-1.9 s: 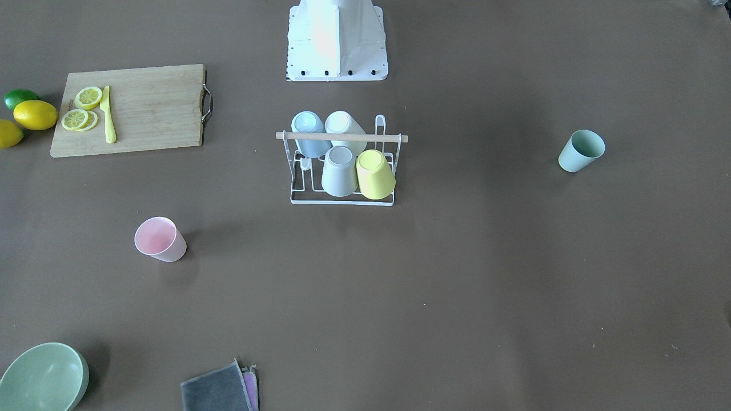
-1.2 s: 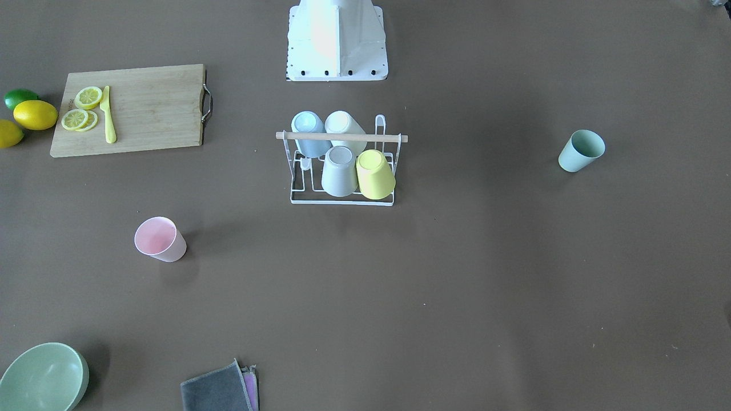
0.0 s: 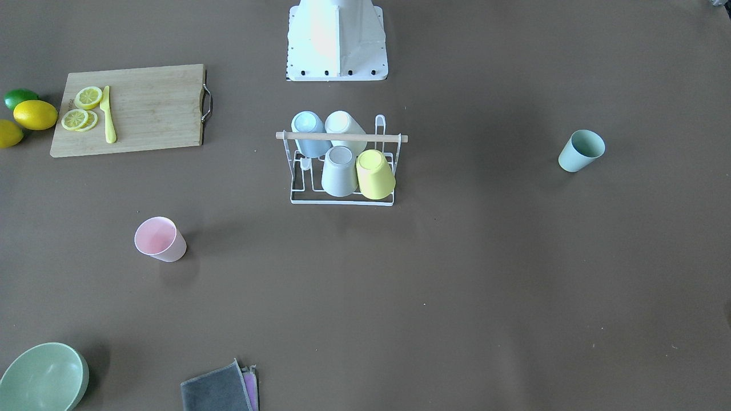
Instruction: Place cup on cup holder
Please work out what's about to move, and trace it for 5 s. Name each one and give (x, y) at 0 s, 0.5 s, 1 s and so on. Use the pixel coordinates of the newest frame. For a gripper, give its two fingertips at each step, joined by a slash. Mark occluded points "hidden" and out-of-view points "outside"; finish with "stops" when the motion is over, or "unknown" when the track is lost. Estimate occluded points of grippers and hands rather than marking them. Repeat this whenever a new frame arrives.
robot's left gripper: outside outside outside outside/(699, 217) (701, 208)/(648, 206) (684, 205)/(634, 194) (685, 195)/(636, 181) (675, 194)/(627, 181) (641, 194)/(596, 180) (618, 191)/(576, 175) (600, 184)/(562, 167)
robot's right gripper: outside outside outside outside outside outside (82, 227)/(28, 231) (158, 257)/(108, 262) (160, 289)/(108, 296) (142, 279)/(90, 292) (165, 272)/(117, 286)

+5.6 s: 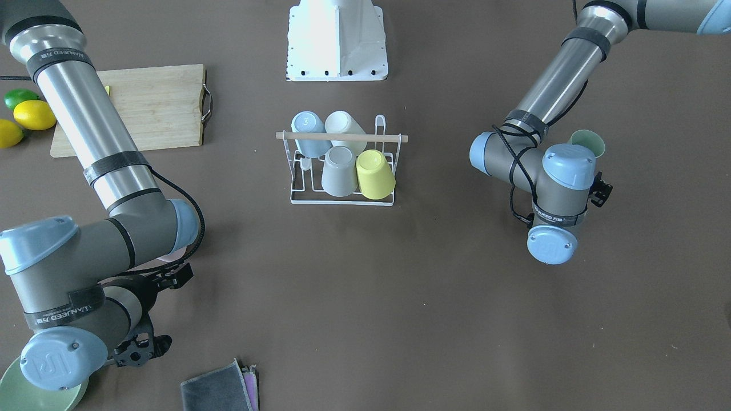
robot's left gripper: (597, 175)/(560, 158) (597, 167)/(561, 150) (599, 161)/(563, 143) (597, 159)/(562, 141) (603, 154)/(569, 135) (607, 152)/(573, 133) (606, 152)/(575, 133) (606, 151)/(579, 133) (615, 152)/(593, 137) (657, 180)/(628, 164) (693, 230)/(655, 213)
robot's right gripper: (182, 264)/(138, 276) (186, 263)/(142, 272) (192, 260)/(148, 269) (191, 255)/(147, 262) (191, 248)/(148, 255) (190, 243)/(147, 250) (191, 239)/(150, 246) (189, 237)/(157, 242) (190, 246)/(154, 250) (198, 264)/(156, 277) (219, 279)/(179, 304)

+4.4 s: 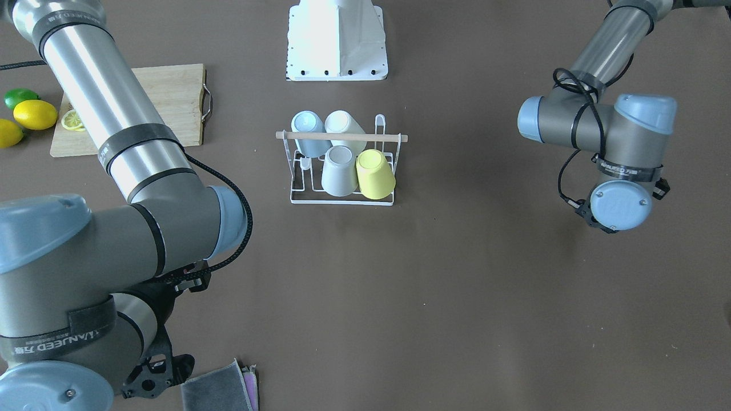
pink cup: hidden hidden (214, 292) (261, 302) (274, 291) (269, 270) (264, 249) (278, 217) (292, 185) (303, 160) (306, 154)
mint green cup: hidden hidden (678, 256) (650, 233) (620, 184) (592, 130) (554, 110) (507, 108) (461, 106) (421, 103) (404, 101)
robot's left gripper: (644, 169)/(618, 154) (687, 216)/(652, 200) (705, 260)/(662, 243) (683, 261)/(636, 245) (640, 207)/(591, 195) (608, 158)/(560, 142) (540, 130)/(503, 107) (478, 117)/(447, 89) (446, 112)/(419, 84) (425, 129)/(398, 105) (399, 126)/(373, 104)
robot's right gripper: (196, 260)/(156, 271) (212, 274)/(171, 295) (234, 283)/(196, 315) (285, 297)/(249, 334) (314, 278)/(286, 317) (292, 261)/(265, 299) (292, 229)/(266, 267) (308, 181)/(290, 220) (322, 152)/(311, 189) (320, 146)/(312, 182) (322, 136)/(316, 172)

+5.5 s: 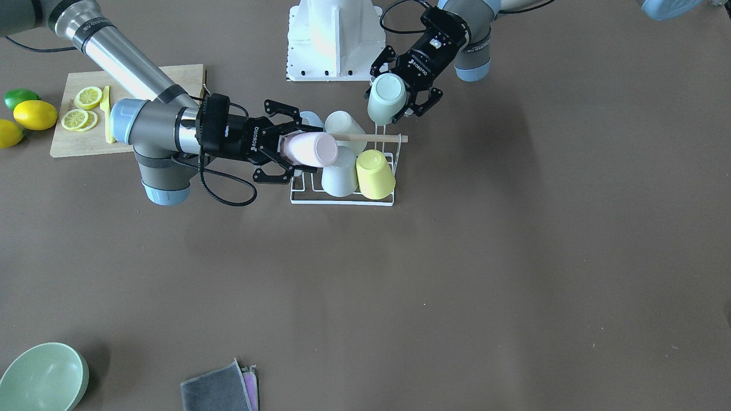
pink cup: (308, 148) (315, 159) (311, 158) (306, 156) (302, 157) (303, 170) stops
mint green cup: (387, 99) (390, 101) (387, 112) (383, 123) (380, 129) stops
robot's left gripper: (392, 119)/(367, 97) (396, 121)/(370, 99) (396, 125)/(370, 104) (396, 126)/(368, 103) (400, 126)/(366, 99) (413, 130)/(377, 103) (489, 195)/(444, 186) (555, 214)/(508, 214) (607, 210)/(562, 215) (645, 210)/(592, 214) (687, 214)/(628, 216)
robot's right gripper: (326, 135)/(320, 170) (331, 145)/(325, 180) (328, 144)/(322, 179) (320, 141)/(315, 176) (313, 139)/(307, 180) (298, 143)/(289, 194) (234, 221)/(204, 277) (127, 335)/(69, 375) (96, 280)/(35, 295) (50, 180)/outside outside

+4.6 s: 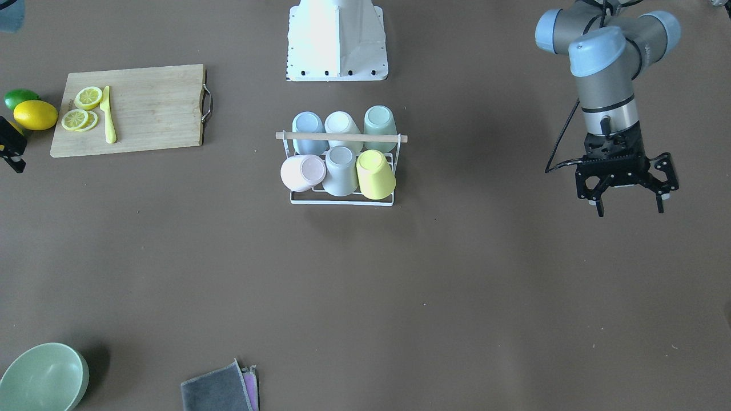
robot's left gripper: (656, 212)/(602, 215) (699, 212)/(640, 214) outside/(680, 202) outside/(730, 208) outside outside outside outside outside outside outside
robot's right gripper: (21, 171)/outside outside outside outside stops

